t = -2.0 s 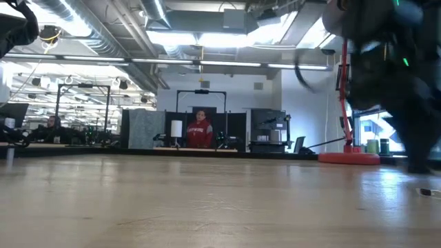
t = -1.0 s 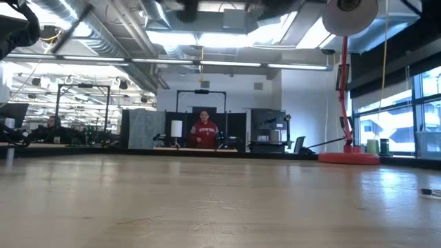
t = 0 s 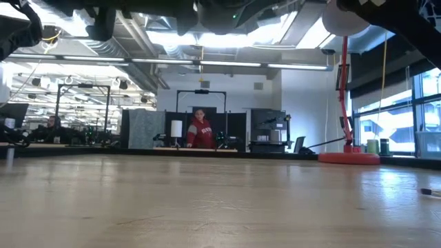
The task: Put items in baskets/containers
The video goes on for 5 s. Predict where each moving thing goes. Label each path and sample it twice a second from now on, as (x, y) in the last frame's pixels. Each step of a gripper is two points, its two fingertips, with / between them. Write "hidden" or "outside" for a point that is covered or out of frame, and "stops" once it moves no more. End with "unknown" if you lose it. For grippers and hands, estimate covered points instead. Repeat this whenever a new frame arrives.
black paintbrush with silver ferrule: (435, 194) (435, 194) (435, 194) (435, 194) hidden hidden (396, 202) (390, 201) stops
robot's right gripper: outside outside (227, 111)/(237, 114) (383, 150)/(381, 144) outside (386, 212)/(386, 211) (311, 137)/(315, 133) (371, 207)/(372, 196) (319, 92)/(325, 98) (335, 163)/(348, 167) (313, 160)/(325, 165)

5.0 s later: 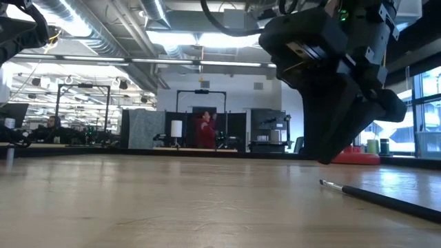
black paintbrush with silver ferrule: (390, 201) (297, 147) (205, 94) (106, 60) (45, 47) hidden hidden hidden hidden hidden hidden
robot's right gripper: (313, 160)/(325, 165) (324, 196)/(336, 199) (267, 172)/(267, 172) (129, 10)/(129, 10) outside outside outside outside outside (116, 51)/(116, 51) (198, 33)/(198, 33)

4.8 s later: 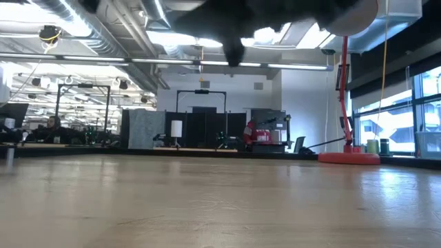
robot's left gripper: outside (177, 2)/(177, 1) (155, 11)/(155, 11) (139, 32)/(139, 31) (133, 36)/(133, 36) (134, 41)/(134, 41) (131, 47)/(131, 47) (119, 49)/(119, 49) (120, 58)/(120, 57) (119, 46)/(119, 45) (116, 48)/(116, 48)
robot's right gripper: (169, 29)/(169, 29) (234, 13)/(234, 13) (272, 32)/(272, 32) (305, 31)/(304, 32) (336, 38)/(336, 39) (344, 43)/(344, 44) (345, 35)/(345, 36) (349, 44)/(347, 46) (348, 45)/(347, 45) (365, 29)/(364, 30) (360, 35)/(358, 36)

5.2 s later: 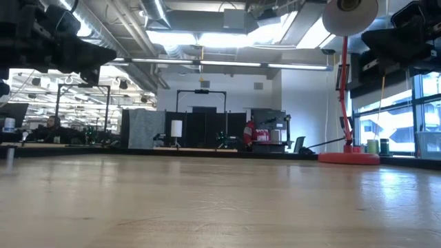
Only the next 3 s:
robot's right gripper: (365, 36)/(363, 37) (366, 52)/(364, 53) stops

